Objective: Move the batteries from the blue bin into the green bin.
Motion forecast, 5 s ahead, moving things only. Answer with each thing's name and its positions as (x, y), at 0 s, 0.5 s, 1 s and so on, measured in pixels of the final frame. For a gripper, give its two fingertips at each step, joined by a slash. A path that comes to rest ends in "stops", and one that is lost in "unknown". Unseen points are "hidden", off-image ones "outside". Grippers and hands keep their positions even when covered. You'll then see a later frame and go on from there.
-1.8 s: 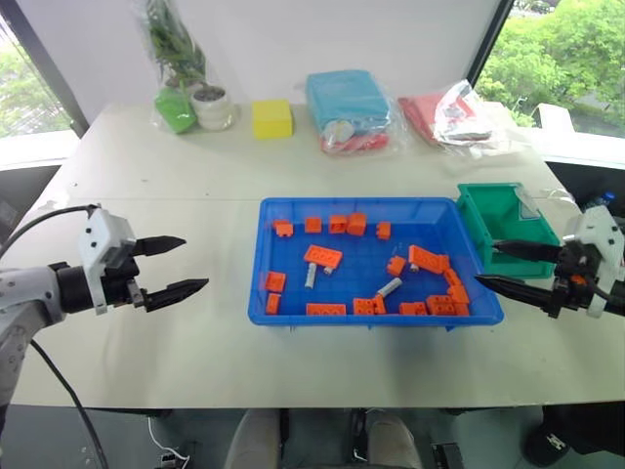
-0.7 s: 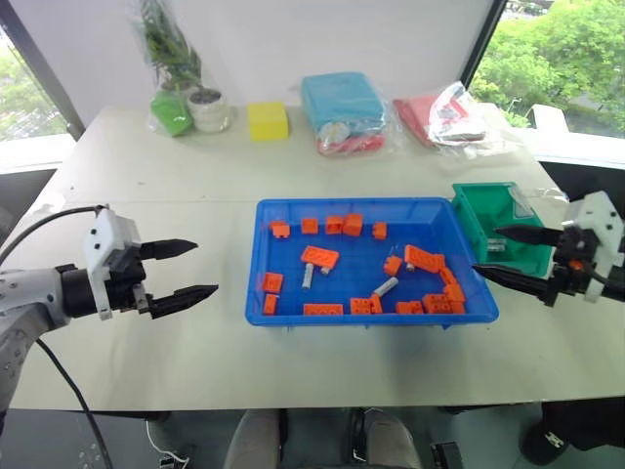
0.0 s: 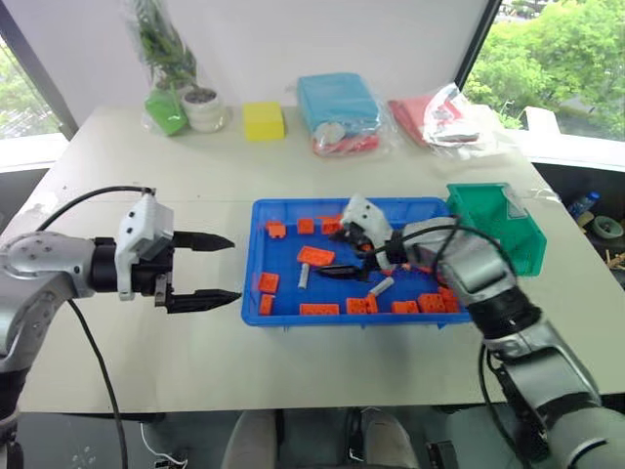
grey battery: (304, 276) (303, 276) (301, 275) (299, 274) (297, 274) (286, 274) (277, 273) (290, 256) (327, 216) (364, 175) (435, 181)
grey battery: (324, 263) (322, 263) hidden hidden hidden hidden hidden hidden hidden (347, 256) (346, 256)
long orange brick: (315, 256) (314, 255) (312, 250) (310, 246) stops
square orange brick: (330, 225) (328, 225) (324, 226) (319, 228) (315, 230) (315, 230) hidden hidden hidden (316, 230) (316, 230)
left gripper: (235, 244)/(242, 294) (237, 242)/(245, 291) (239, 243)/(247, 292) (242, 244)/(249, 293) (243, 245)/(251, 294) (242, 243)/(250, 292) (241, 242)/(249, 291) (241, 240)/(249, 289) (242, 238)/(250, 287) stops
right gripper: (329, 237)/(314, 270) (322, 244)/(311, 263) (315, 252)/(302, 273) (307, 259)/(293, 283) (300, 264)/(284, 291) (299, 262)/(283, 289) (289, 256)/(276, 287) (295, 238)/(282, 271) (331, 201)/(316, 230) (367, 163)/(350, 189) (402, 176)/(379, 200)

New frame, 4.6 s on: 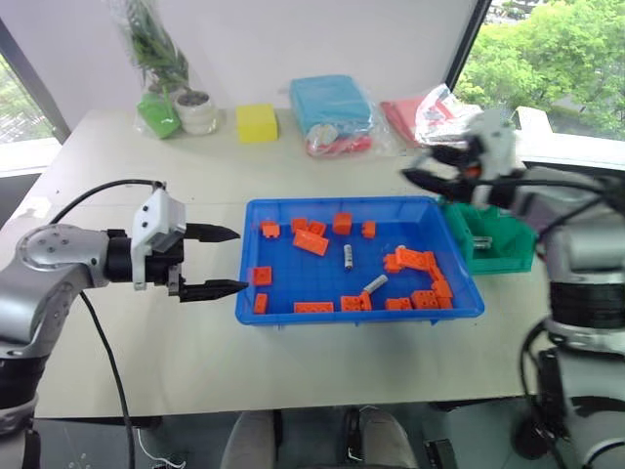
grey battery: (418, 161) (440, 186) (461, 211) (478, 231) hidden (475, 228) (478, 230) hidden hidden (484, 231) (481, 231)
grey battery: (348, 256) (346, 256) (344, 256) (343, 256) (367, 221) (475, 198) (477, 245) hidden hidden (482, 246) (479, 245)
grey battery: (375, 284) (374, 284) (374, 284) (373, 283) (375, 283) (370, 282) (374, 283) (374, 283) (372, 284) (435, 187) (503, 192)
left gripper: (241, 235)/(249, 284) (244, 233)/(252, 282) (247, 231)/(255, 279) (250, 230)/(258, 278) (251, 226)/(259, 274) (256, 228)/(265, 277) (259, 223)/(268, 273) (261, 231)/(267, 280) (259, 228)/(267, 278) (261, 222)/(269, 271) (267, 218)/(273, 267)
right gripper: (422, 149)/(400, 172) (397, 182)/(374, 207) (373, 215)/(348, 242) (347, 241)/(321, 269) (371, 216)/(360, 229) (478, 198)/(468, 204) (435, 181)/(420, 210) (374, 261)/(384, 294) (370, 278)/(371, 289) (434, 184)/(423, 194) (487, 193)/(463, 214)

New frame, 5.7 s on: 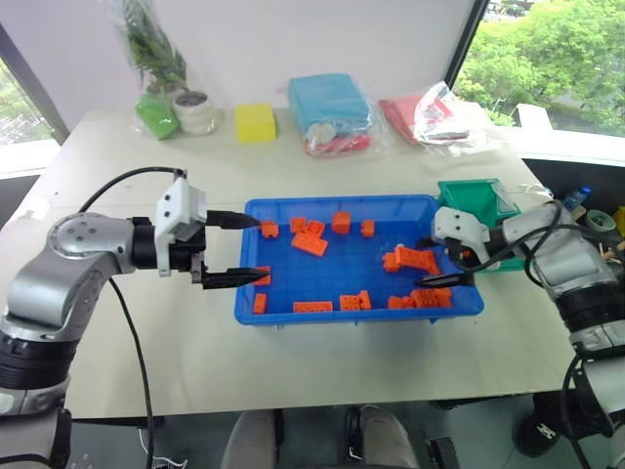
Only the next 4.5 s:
grey battery: (400, 255) (389, 252) (315, 253) (315, 253) (314, 253) (312, 253) (310, 254) (313, 256) hidden hidden
long orange brick: (309, 244) (310, 244) (296, 246) (296, 246) (296, 246) (290, 245) (284, 245) stops
small orange brick: (391, 262) (377, 259) (314, 263) (313, 263) (311, 262) (306, 262) (300, 262) stops
left gripper: (261, 223)/(270, 273) (256, 223)/(266, 273) (257, 217)/(267, 268) (258, 217)/(268, 268) (259, 217)/(268, 268) (258, 214)/(267, 264) (257, 210)/(267, 261) (259, 210)/(268, 261) (264, 212)/(272, 262) (269, 215)/(275, 264)
right gripper: (412, 247)/(413, 282) (407, 250)/(406, 264) (372, 238)/(368, 247) (342, 239)/(335, 257) (321, 252)/(315, 272) (319, 252)/(314, 267) (316, 252)/(313, 263) (349, 246)/(343, 257) (418, 227)/(406, 242) (487, 208)/(469, 228)

